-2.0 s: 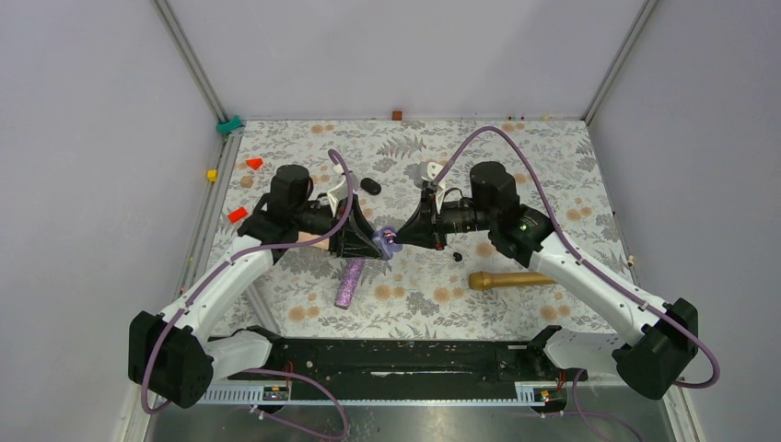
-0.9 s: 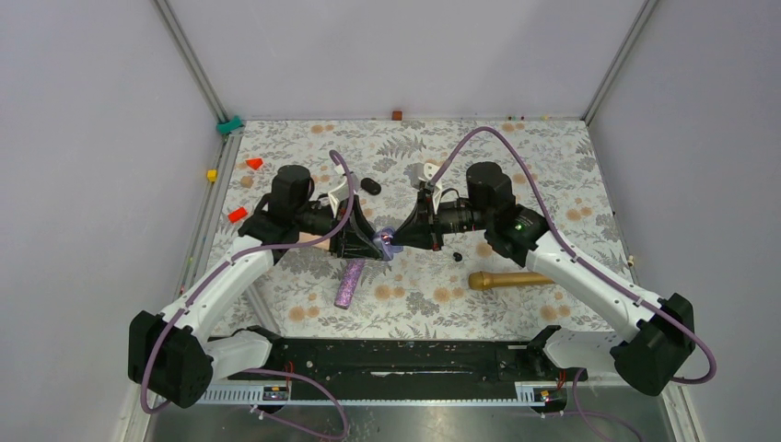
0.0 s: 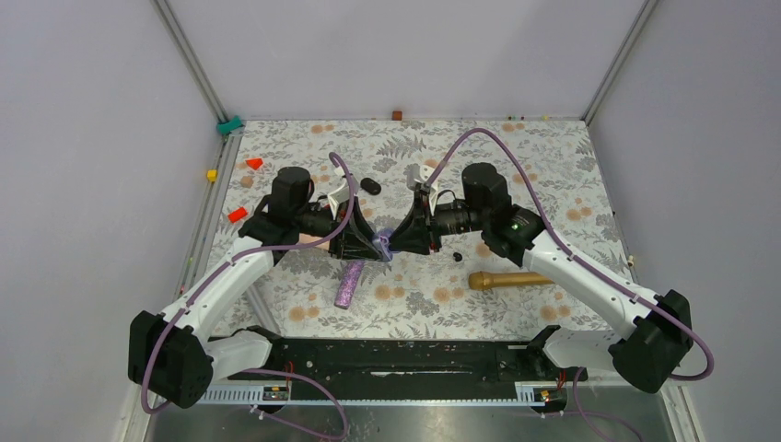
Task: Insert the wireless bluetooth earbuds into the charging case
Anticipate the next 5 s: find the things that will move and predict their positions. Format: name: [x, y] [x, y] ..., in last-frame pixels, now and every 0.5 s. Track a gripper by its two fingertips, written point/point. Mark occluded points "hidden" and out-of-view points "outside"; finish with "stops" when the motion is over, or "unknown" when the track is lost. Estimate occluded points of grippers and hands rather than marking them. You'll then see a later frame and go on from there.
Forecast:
lavender charging case: [384, 244] [378, 237] [340, 224] [331, 235] [327, 237] stops
purple earbud: [384, 243] [376, 238] [337, 225] [328, 237] [325, 238] stops
robot's left gripper: [385, 249]/[384, 256] [376, 242]/[375, 250] [337, 227]/[339, 236] [328, 240]/[331, 249] [325, 239]/[328, 248] stops
robot's right gripper: [388, 247]/[389, 239] [408, 252]/[407, 215] [393, 217]/[408, 206] [374, 243]/[390, 237] [375, 245]/[386, 240] [377, 244]/[386, 235] [378, 241]/[385, 235] [374, 238]/[379, 232] [375, 238]/[378, 234] [386, 237]/[388, 235] [418, 241]/[420, 239]

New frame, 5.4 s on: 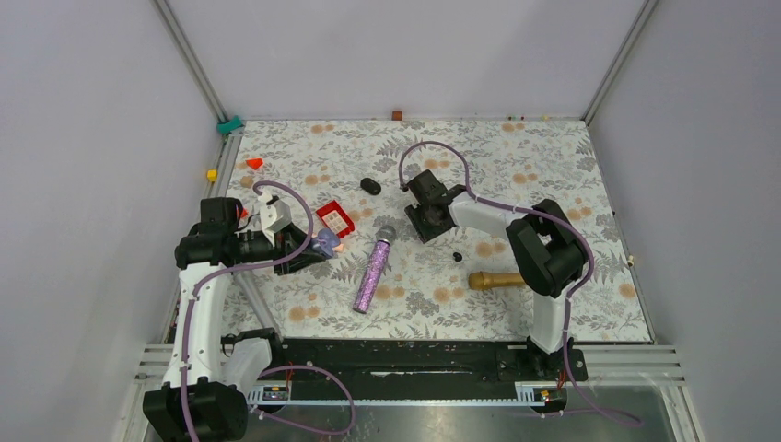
robot's right gripper: [424, 239]/[434, 233] [424, 237]/[430, 227] [429, 259]/[426, 245] [430, 251]/[426, 239] [431, 250]/[427, 238] [429, 247]/[425, 236] [428, 246]/[424, 235] [429, 244]/[425, 233] [415, 238]/[413, 220] [413, 245]/[410, 221] [418, 234]/[416, 211]

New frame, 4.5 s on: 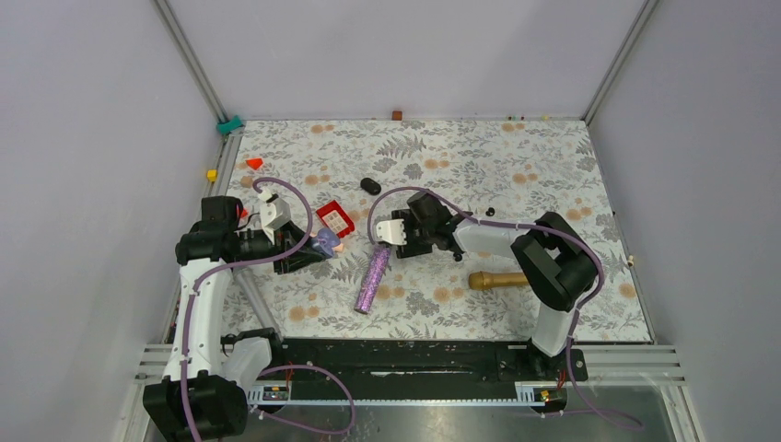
robot's right gripper: [413, 244]/[410, 220] [418, 233]/[417, 210] [425, 227]/[424, 205] [431, 224]/[433, 202] [411, 232]/[423, 219] [420, 241]/[434, 232] [421, 243]/[434, 235] [425, 240]/[438, 232] [430, 237]/[441, 230] [432, 232]/[441, 225] [423, 236]/[431, 227]

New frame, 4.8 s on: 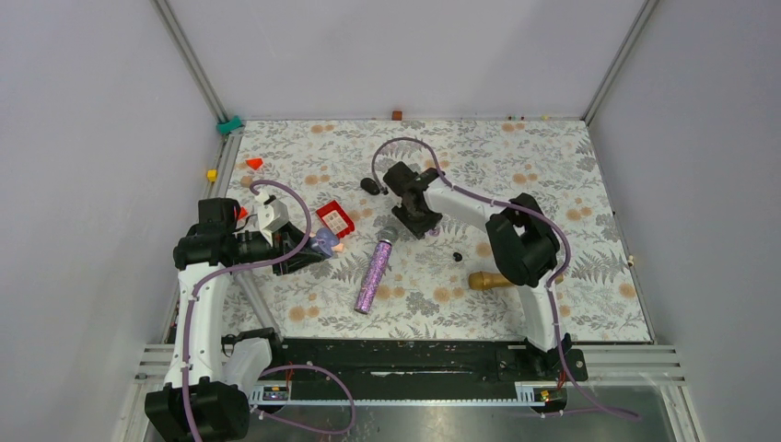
robot's right gripper: [423, 236]/[432, 228] [425, 237]/[433, 227] [423, 236]/[429, 225] [424, 240]/[430, 229] [427, 240]/[432, 230] [428, 240]/[432, 231] [437, 236]/[440, 229] [442, 230]/[443, 228] [437, 222]/[437, 221] [451, 240]/[452, 236] [448, 238]/[453, 206]

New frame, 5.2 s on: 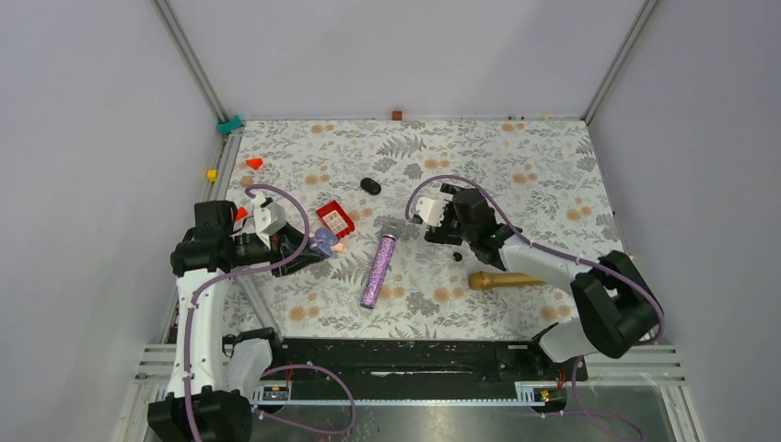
robot's right gripper: [447, 224]/[458, 192] [444, 235]/[453, 207] [445, 233]/[449, 214] [450, 232]/[452, 212] [450, 231]/[453, 211] [450, 230]/[454, 209] [450, 232]/[454, 211] [455, 230]/[457, 217] [450, 229]/[450, 223] stops

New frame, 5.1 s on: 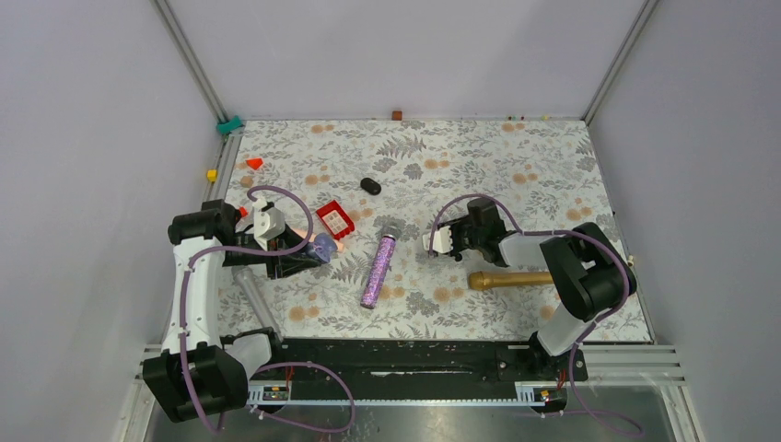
lavender charging case: [322, 248] [322, 248] [321, 247] [321, 247] [321, 247] [323, 249] [338, 242] [359, 243] [380, 252] stops
purple earbud: [320, 249] [320, 249] [319, 248] [318, 248] [318, 248] [320, 250] [336, 242] [357, 242] [377, 251] stops
purple earbud: hidden hidden hidden hidden hidden [427, 221] [419, 235] [408, 251] [400, 265] [393, 270] [389, 267]
robot's left gripper: [320, 250]/[321, 260] [319, 249]/[321, 260] [319, 249]/[321, 259] [319, 248]/[320, 259] [318, 249]/[320, 259] [319, 250]/[321, 261] [333, 251]/[333, 262] [369, 250]/[365, 259] [380, 257]/[376, 266] stops
robot's right gripper: [448, 232]/[447, 222] [448, 232]/[447, 224] [446, 228]/[445, 221] [442, 223]/[440, 219] [435, 221]/[435, 221] [433, 219]/[433, 218] [422, 236]/[422, 236] [410, 258]/[410, 258] [402, 267]/[402, 267] [396, 273]/[396, 273] [391, 268]/[391, 268]

